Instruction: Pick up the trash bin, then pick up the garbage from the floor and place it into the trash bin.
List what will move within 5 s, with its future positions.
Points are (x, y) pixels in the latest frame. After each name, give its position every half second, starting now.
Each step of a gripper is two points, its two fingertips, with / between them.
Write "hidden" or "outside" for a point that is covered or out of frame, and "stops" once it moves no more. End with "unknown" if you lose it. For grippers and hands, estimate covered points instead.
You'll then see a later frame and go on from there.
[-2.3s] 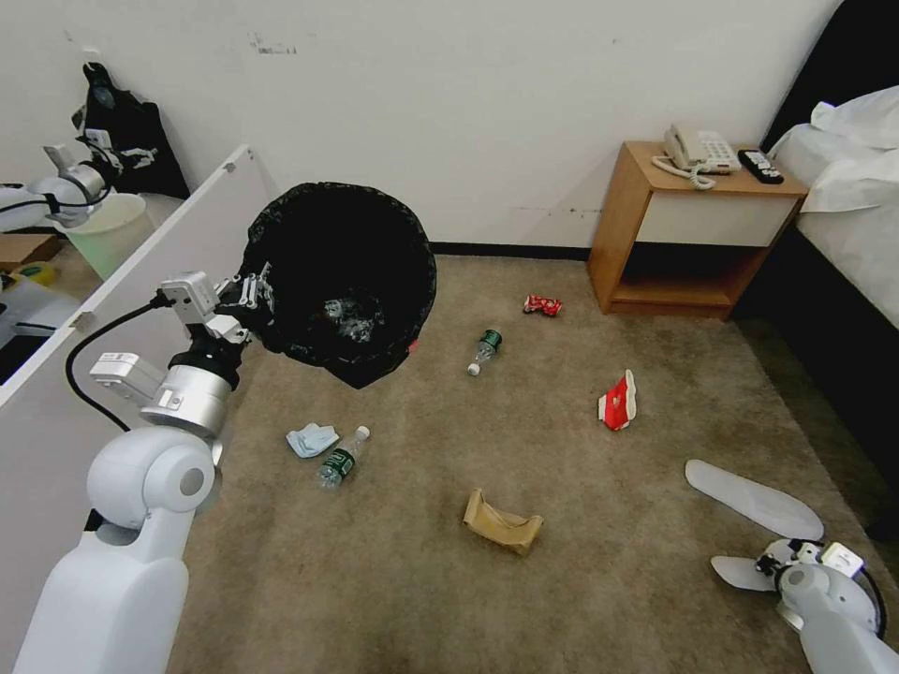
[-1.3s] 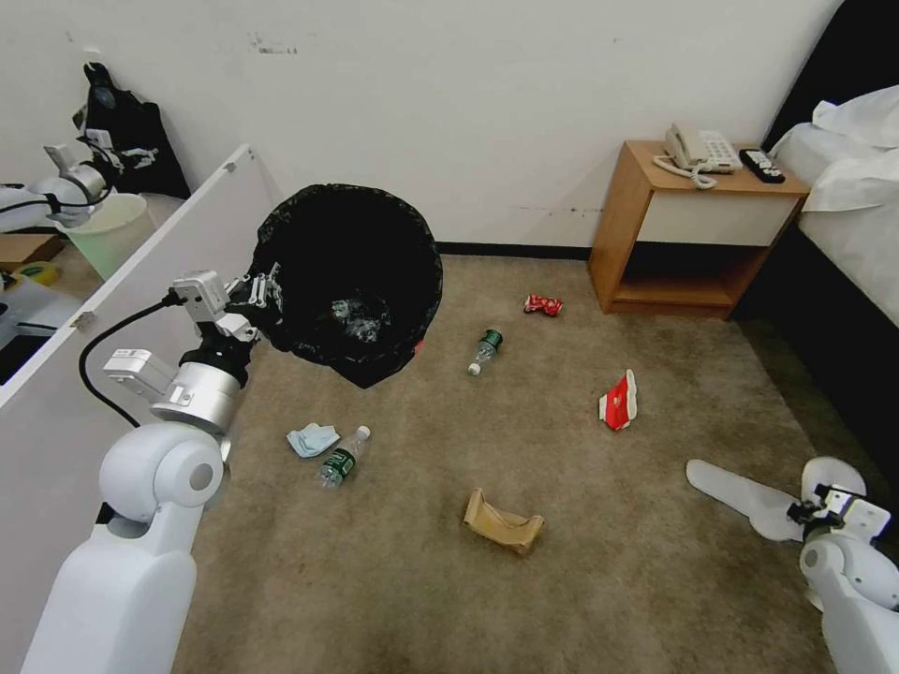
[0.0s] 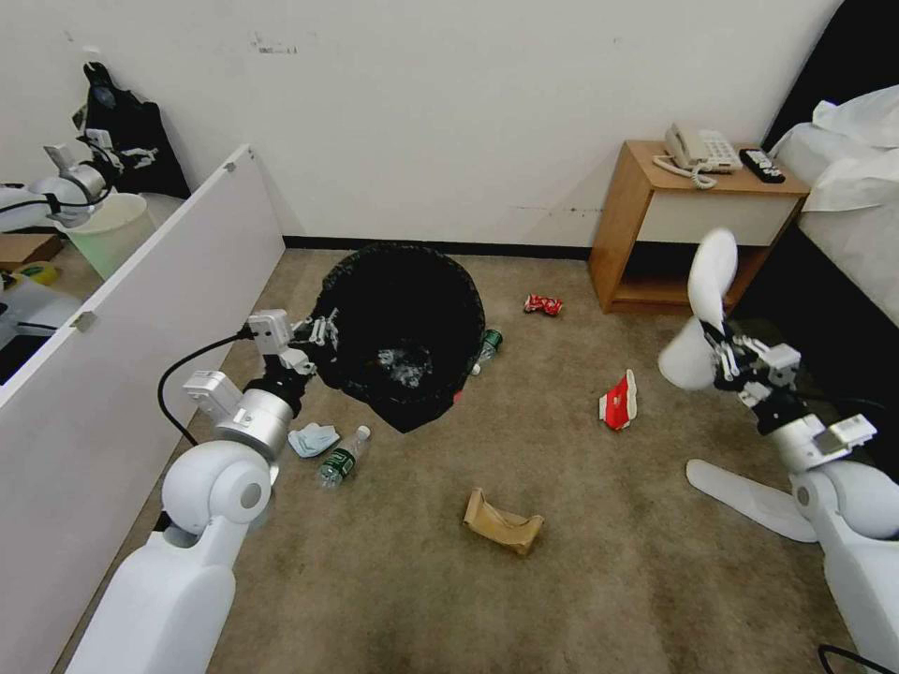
trash bin with black liner: (400, 336) (441, 360) (484, 382) (533, 393) (555, 396) (560, 404) (560, 413) (560, 413) (560, 412) (556, 410) (546, 406)
white slipper: (701, 310) (645, 269) (594, 247) (567, 300) (549, 336) (544, 343) (548, 344) (548, 347) (544, 367) (541, 371) (527, 366)
robot's left gripper: (337, 299)/(339, 299) (370, 319)/(372, 319) (432, 342)/(433, 342) (483, 348)/(485, 348) (506, 345)/(508, 345) (508, 357)/(510, 356) (510, 362)/(512, 362) (510, 362)/(512, 362) (509, 362)/(511, 362) (507, 363)/(509, 362) (494, 358)/(496, 358)
robot's right gripper: (706, 316)/(705, 317) (644, 256)/(642, 257) (600, 261)/(599, 263) (573, 313)/(572, 314) (552, 349)/(551, 351) (550, 351)/(549, 352) (553, 352)/(552, 354) (558, 344)/(550, 357) (572, 328)/(544, 370) (585, 323)/(548, 376) (658, 278)/(605, 316)

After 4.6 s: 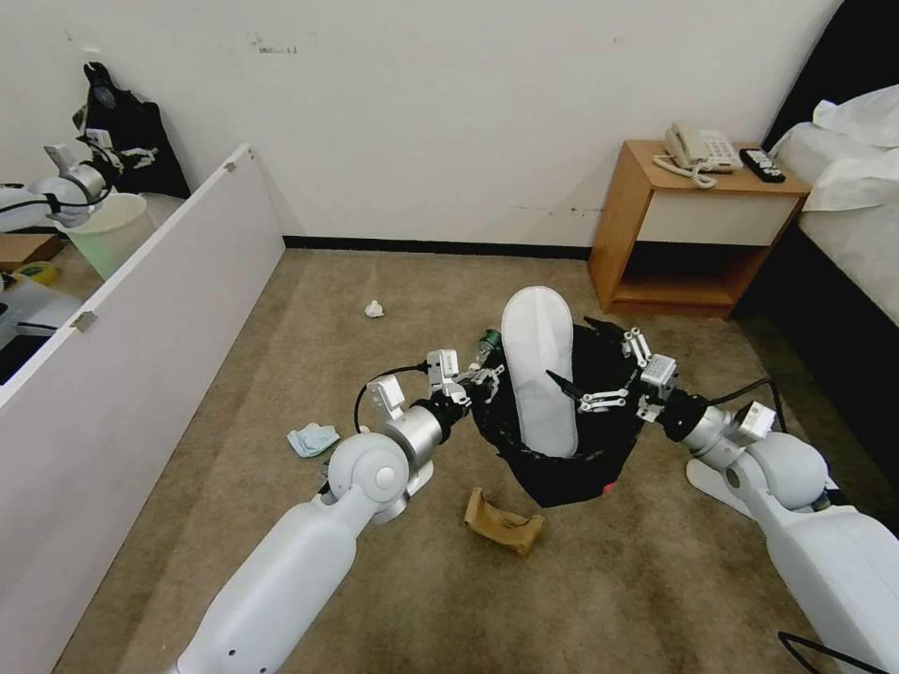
trash bin with black liner: (555, 410) (544, 404) (531, 401) (518, 398) (500, 388) (466, 375) (452, 370) stops
white slipper: (541, 371) (524, 365) (511, 363) (497, 360) (478, 350) (444, 337) (429, 333) (428, 336) stops
robot's left gripper: (505, 362)/(507, 362) (491, 358)/(492, 357) (468, 352)/(470, 352) (458, 356)/(460, 355) (452, 348)/(454, 347) (410, 334)/(411, 333) (391, 331)/(392, 331) stops
robot's right gripper: (590, 321)/(553, 373) (675, 270)/(618, 303) (724, 254)/(659, 275) (722, 347)/(662, 355) (727, 404)/(669, 408) (734, 455)/(677, 456) (739, 471)/(684, 467) (753, 488)/(699, 475) (769, 497)/(716, 477) (780, 492)/(729, 468) (792, 505)/(741, 478)

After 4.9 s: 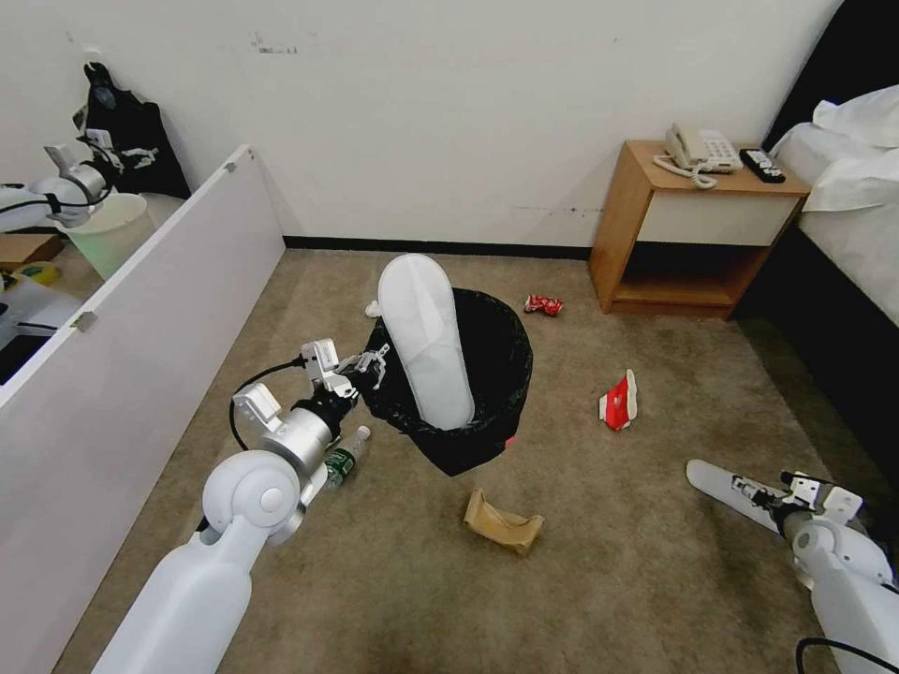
robot's right gripper: (790, 503)/(739, 477) (795, 509)/(744, 481) (795, 515)/(745, 486) (792, 511)/(743, 482) (789, 510)/(741, 481) (787, 515)/(739, 486) (786, 518)/(738, 489) (781, 523)/(733, 494) (779, 519)/(738, 495) (763, 516)/(754, 511) (758, 512)/(758, 512)

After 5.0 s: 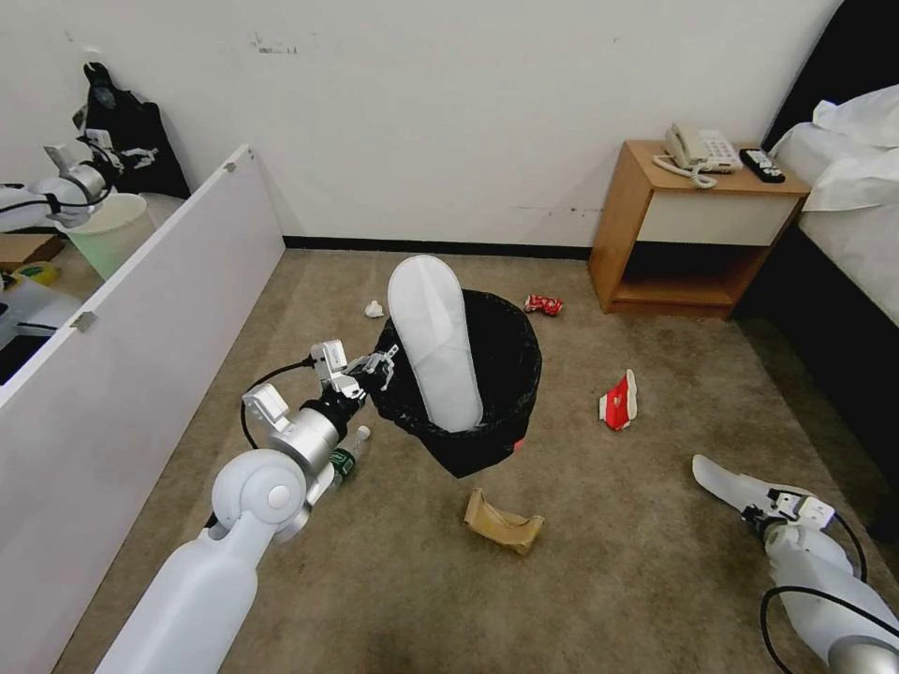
trash bin with black liner: (458, 379) (463, 380) (464, 379) (467, 378) (463, 383) (467, 394) (474, 405) (482, 415) (493, 417) stops
white slipper: (435, 343) (439, 344) (440, 343) (444, 341) (442, 348) (447, 358) (455, 369) (463, 377) (473, 376) stops
white slipper: (754, 494) (750, 477) (739, 416) (710, 360) (689, 291) (653, 272) (612, 266) (573, 268) (546, 296) (530, 309) (515, 354)
robot's left gripper: (400, 339)/(402, 339) (403, 340)/(405, 339) (403, 338)/(405, 338) (410, 339)/(412, 339) (409, 343)/(411, 342) (400, 354)/(402, 353) (417, 369)/(419, 369) (427, 374)/(428, 373) (437, 374)/(439, 373) stops
robot's right gripper: (758, 512)/(758, 512) (766, 491)/(766, 491) (756, 423)/(756, 423) (725, 365)/(725, 365) (707, 305)/(707, 305) (701, 249)/(700, 250) (641, 236)/(641, 236) (603, 272)/(603, 273) (577, 292)/(577, 292) (559, 299)/(559, 299) (543, 338)/(543, 338)

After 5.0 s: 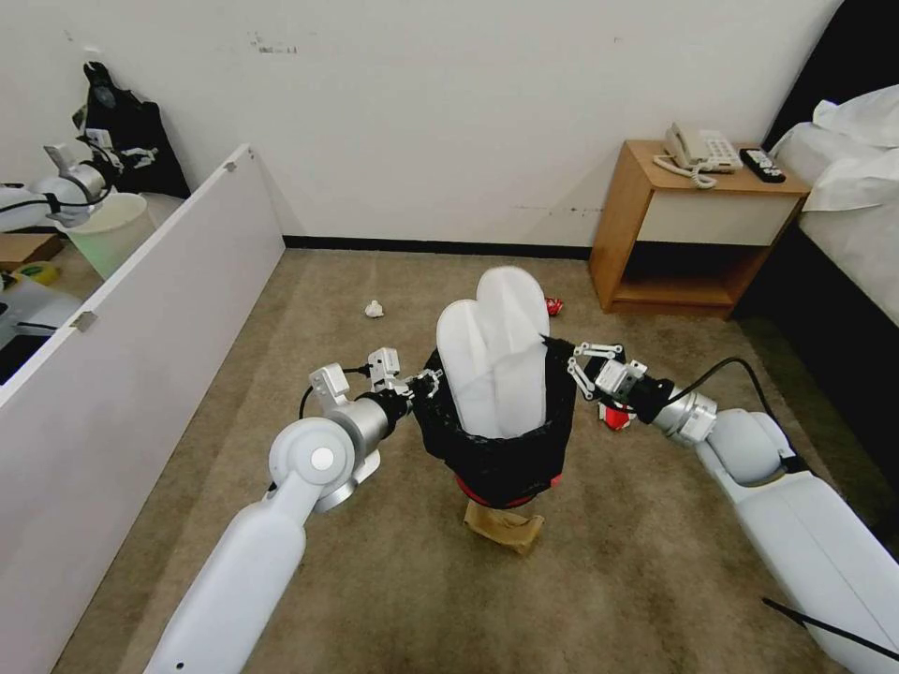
trash bin with black liner: (496, 417) (486, 418) (487, 418) (483, 417) (471, 407) (440, 383) (404, 363) (380, 352) (368, 342) (372, 344) (377, 347)
white slipper: (475, 376) (472, 382) (469, 381) (465, 379) (452, 369) (419, 345) (379, 324) (351, 310) (335, 300) (340, 303) (345, 306)
white slipper: (515, 354) (508, 379) (508, 372) (504, 369) (492, 358) (461, 331) (426, 307) (403, 290) (389, 277) (393, 280) (398, 283)
robot's left gripper: (443, 371)/(445, 370) (439, 369)/(441, 368) (436, 371)/(438, 370) (433, 371)/(435, 370) (419, 364)/(421, 363) (385, 343)/(387, 342) (347, 323)/(348, 322) (315, 307)/(317, 306) (296, 298)/(298, 297) (301, 299)/(303, 298) (309, 303)/(311, 302)
robot's right gripper: (543, 338)/(543, 338) (535, 367)/(535, 367) (544, 343)/(532, 364) (572, 297)/(537, 351) (615, 260)/(565, 325) (665, 222)/(598, 268) (629, 274)/(571, 305) (563, 333)/(516, 366) (523, 407)/(485, 441) (517, 461)/(484, 496) (526, 499)/(496, 537)

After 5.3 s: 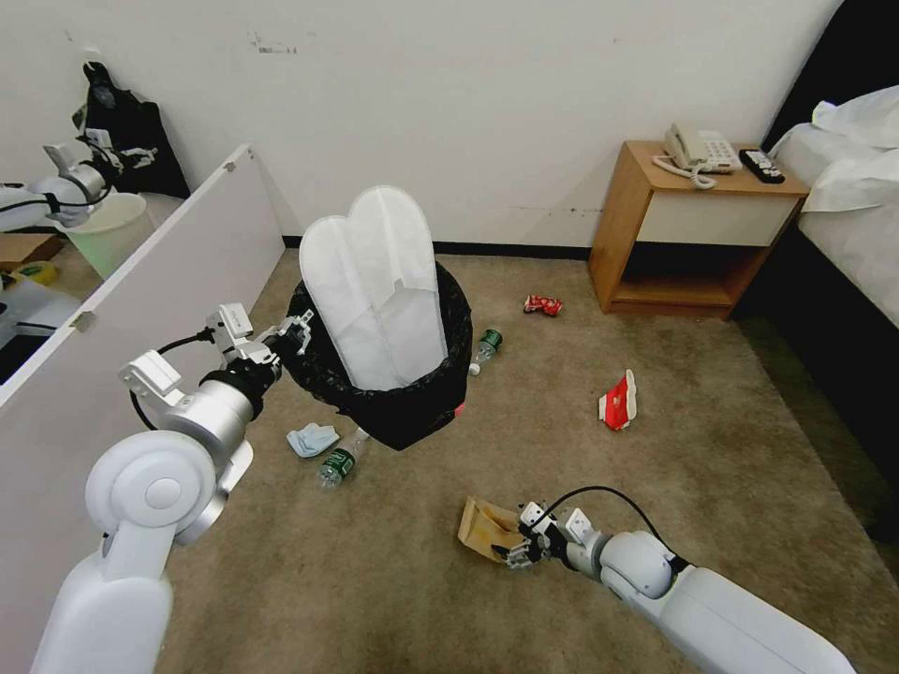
trash bin with black liner: (379, 348) (384, 348) (387, 348) (389, 348) (391, 348) (393, 348) (397, 350) (395, 354) (401, 364) (411, 374) (442, 390)
white slipper: (348, 307) (354, 307) (359, 307) (363, 307) (365, 307) (366, 307) (371, 309) (369, 314) (378, 325) (390, 336) (420, 348)
white slipper: (400, 285) (405, 286) (407, 286) (409, 286) (411, 286) (412, 286) (417, 289) (415, 294) (423, 307) (434, 320) (464, 336)
brown paper bag: (494, 531) (491, 540) (489, 545) (491, 538) (496, 524) (506, 485) (524, 399) (528, 324) (512, 293) (498, 275) (480, 286)
robot's left gripper: (314, 306)/(316, 305) (320, 307)/(322, 306) (323, 305)/(325, 305) (326, 308)/(328, 307) (329, 307)/(330, 306) (330, 306)/(332, 305) (335, 306)/(337, 305) (335, 310)/(337, 309) (345, 324)/(347, 323) (354, 330)/(356, 329) (388, 342)/(390, 342)
robot's right gripper: (523, 505)/(494, 544) (519, 503)/(492, 542) (514, 505)/(487, 544) (510, 511)/(492, 538) (502, 516)/(499, 520) (510, 473)/(510, 473) (541, 384)/(541, 384) (542, 305)/(541, 305) (531, 269)/(530, 269) (519, 254)/(519, 254) (499, 264)/(498, 265)

